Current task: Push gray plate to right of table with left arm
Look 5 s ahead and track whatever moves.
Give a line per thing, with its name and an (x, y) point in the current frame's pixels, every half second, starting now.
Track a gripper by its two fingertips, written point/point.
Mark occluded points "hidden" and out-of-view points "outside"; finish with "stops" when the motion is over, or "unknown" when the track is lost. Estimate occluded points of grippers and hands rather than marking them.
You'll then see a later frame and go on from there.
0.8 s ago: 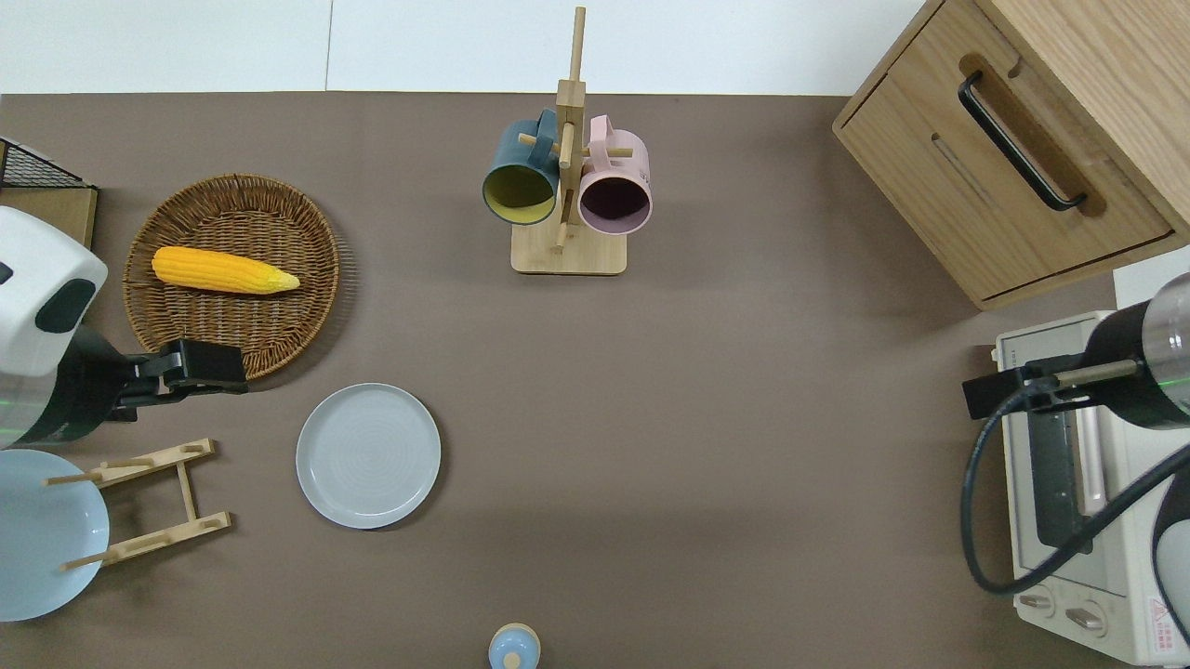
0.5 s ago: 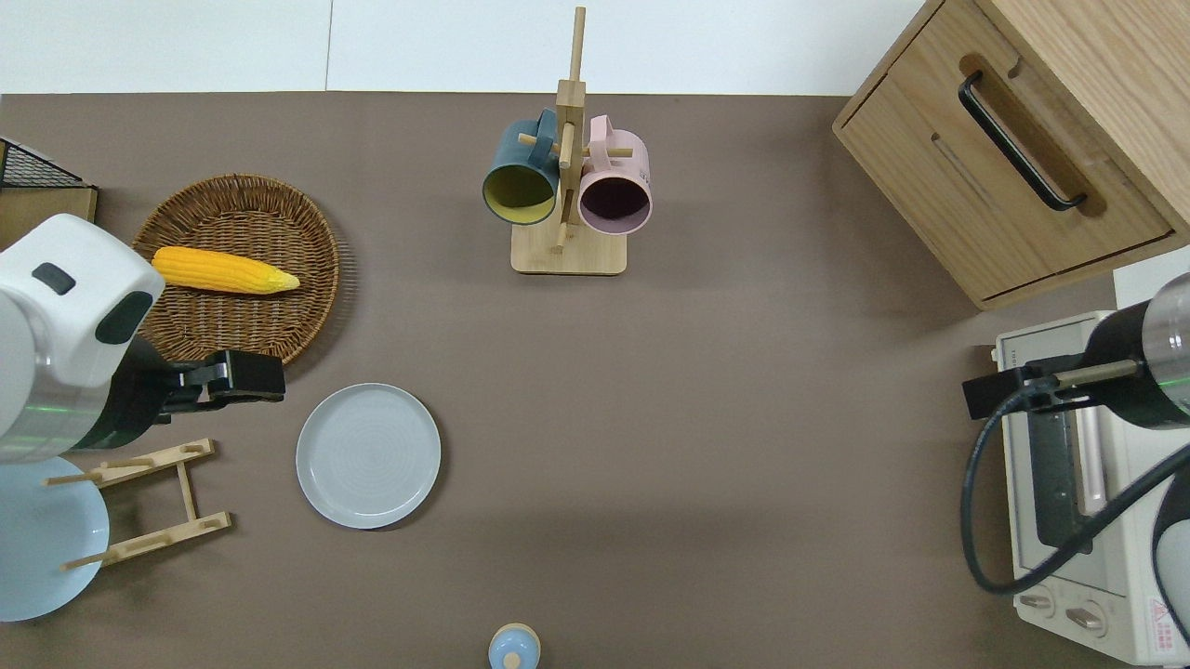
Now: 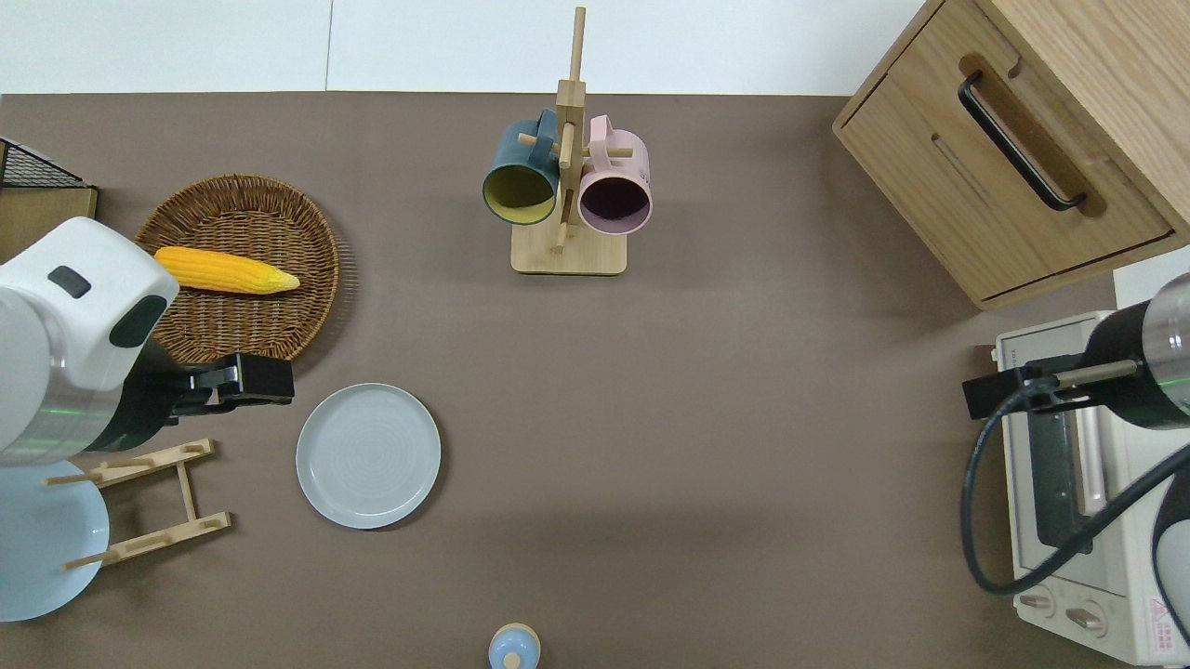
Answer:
gray plate: (368, 455) (368, 455) (368, 455) (368, 455) (368, 455) (368, 455) (367, 456) (386, 457) (464, 468) (565, 477) (638, 470)
robot's left gripper: (284, 393)/(180, 413) (268, 393)/(165, 414) (283, 417)/(187, 431) (325, 448)/(247, 460) (317, 447)/(242, 459) (317, 452)/(248, 460) (323, 470)/(265, 473) (317, 468)/(314, 468) (402, 476)/(400, 476) (505, 490)/(502, 490) (570, 485)/(568, 485)

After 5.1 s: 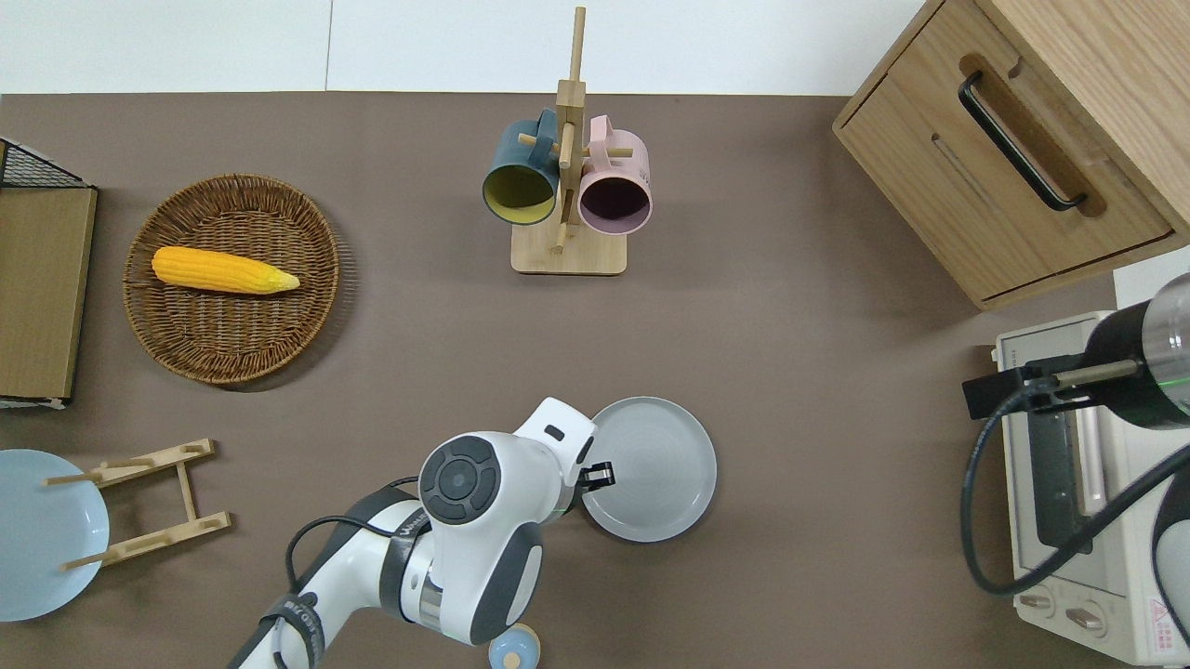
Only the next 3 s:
gray plate: (647, 468) (705, 467) stops
robot's left gripper: (584, 484)/(582, 485) (645, 482)/(643, 482) (666, 474)/(612, 485) (527, 420)/(453, 428) (380, 361)/(296, 369) (283, 342)/(187, 360) (251, 337)/(153, 359)

